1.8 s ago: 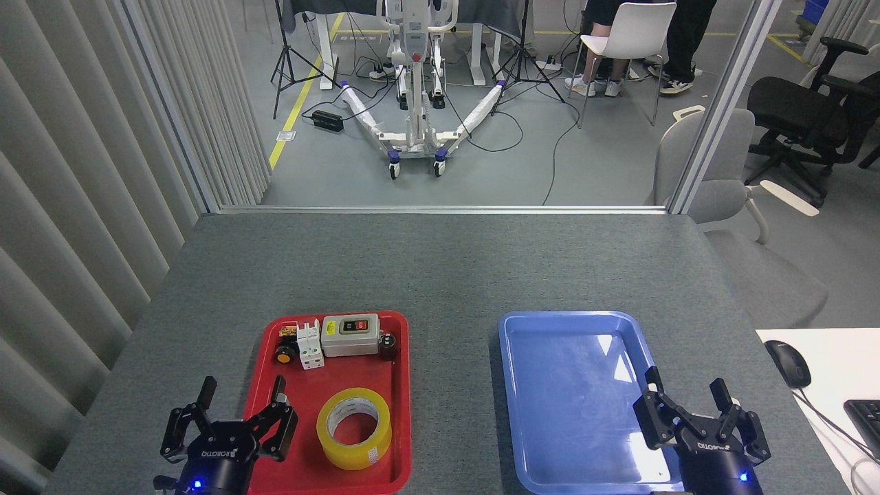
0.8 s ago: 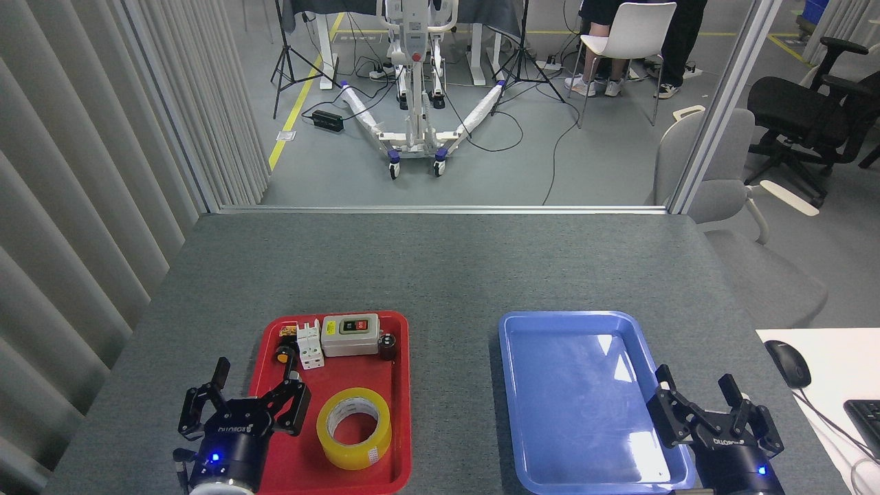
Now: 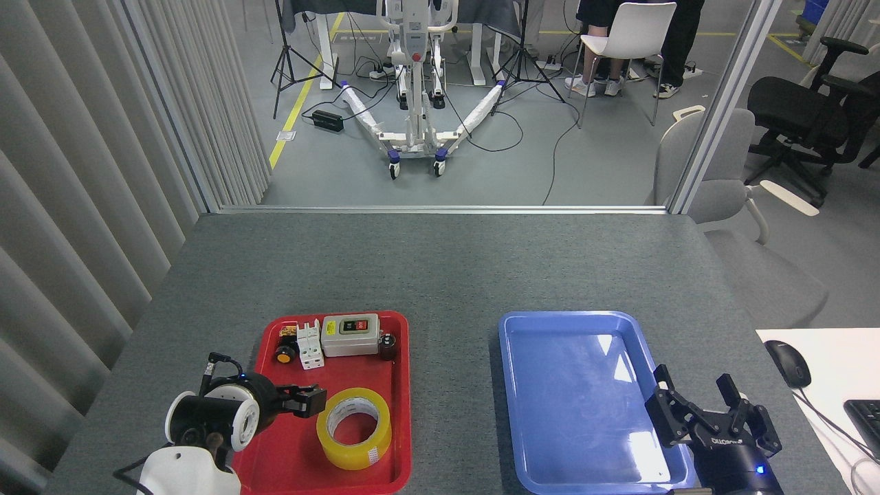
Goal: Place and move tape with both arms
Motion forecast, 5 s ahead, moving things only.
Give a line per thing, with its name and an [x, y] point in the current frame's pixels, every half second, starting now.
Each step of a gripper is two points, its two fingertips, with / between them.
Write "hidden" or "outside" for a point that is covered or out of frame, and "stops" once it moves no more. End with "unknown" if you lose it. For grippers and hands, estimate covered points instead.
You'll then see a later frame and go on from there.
yellow tape roll: [353, 428] [353, 428] [353, 428] [353, 431] [357, 428] [442, 410] [504, 400] [510, 406] [504, 412] [500, 414] [495, 418]
robot's left gripper: [254, 379]/[311, 384] [285, 403]/[339, 411] [298, 414]/[352, 419] [321, 417]/[331, 418] [329, 415]/[329, 415] [418, 399]/[418, 399] [492, 406]/[492, 406] [492, 413]/[492, 413] [488, 417]/[488, 417] [483, 419]/[483, 419] [477, 418]/[477, 418]
robot's right gripper: [720, 375]/[661, 367] [719, 372]/[660, 364] [721, 365]/[662, 358] [722, 359]/[663, 352] [722, 357]/[663, 350] [724, 349]/[665, 344] [655, 343]/[610, 381] [582, 352]/[553, 406] [535, 349]/[510, 398] [498, 357]/[484, 386] [488, 368]/[482, 381]

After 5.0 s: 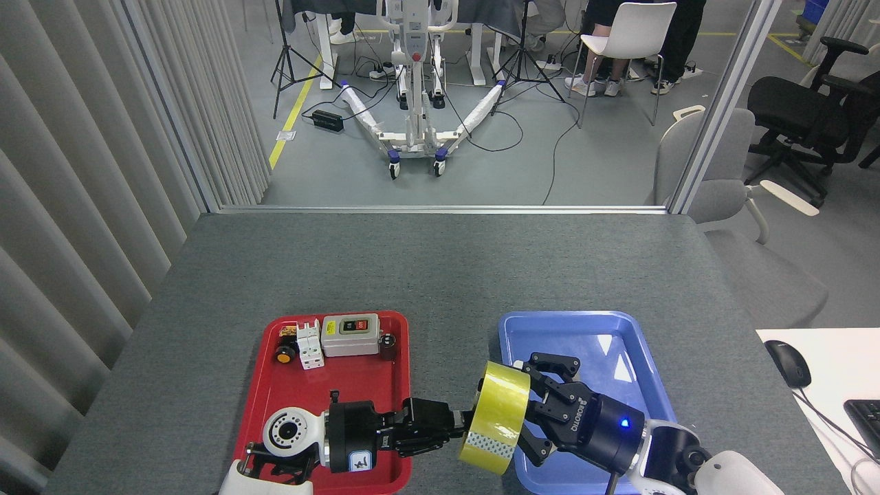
yellow tape roll: [495, 418] [488, 419] [563, 364] [623, 368] [626, 388] [605, 384] [588, 385] [586, 384] [582, 386] stops
robot's left gripper: [477, 418]/[477, 418] [449, 421]/[460, 407] [419, 407]/[427, 402] [297, 328]/[342, 322] [262, 362]/[324, 360] [276, 371]/[340, 380] [271, 369]/[335, 378] [268, 371]/[332, 379] [269, 372]/[333, 380] [267, 374]/[331, 382] [258, 379]/[323, 384]
robot's right gripper: [488, 368]/[482, 381] [489, 369]/[482, 383] [554, 331]/[545, 343] [653, 341]/[641, 343] [654, 390]/[641, 389] [634, 385]/[622, 383] [613, 389]/[600, 387] [612, 394]/[591, 391] [615, 393]/[585, 388] [615, 374]/[580, 370] [675, 324]/[627, 325]

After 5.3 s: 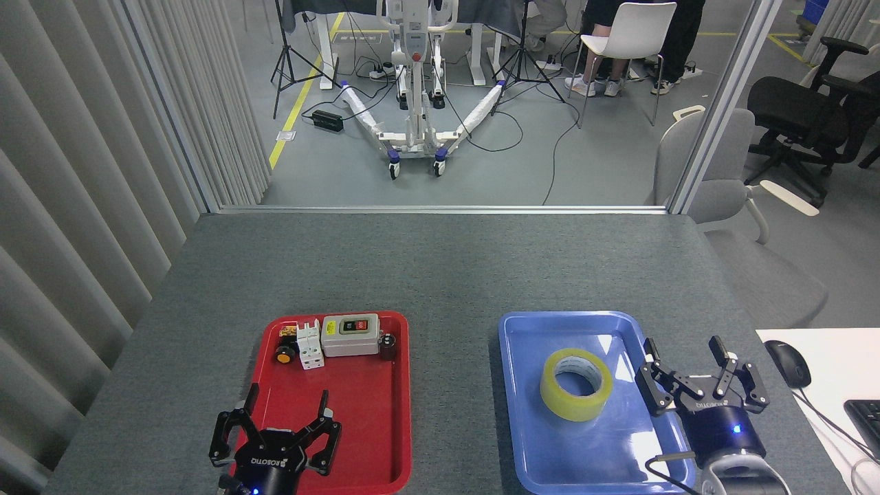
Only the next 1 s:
robot's right gripper: [710, 339]/[650, 341] [729, 394]/[665, 399] [736, 394]/[671, 401]

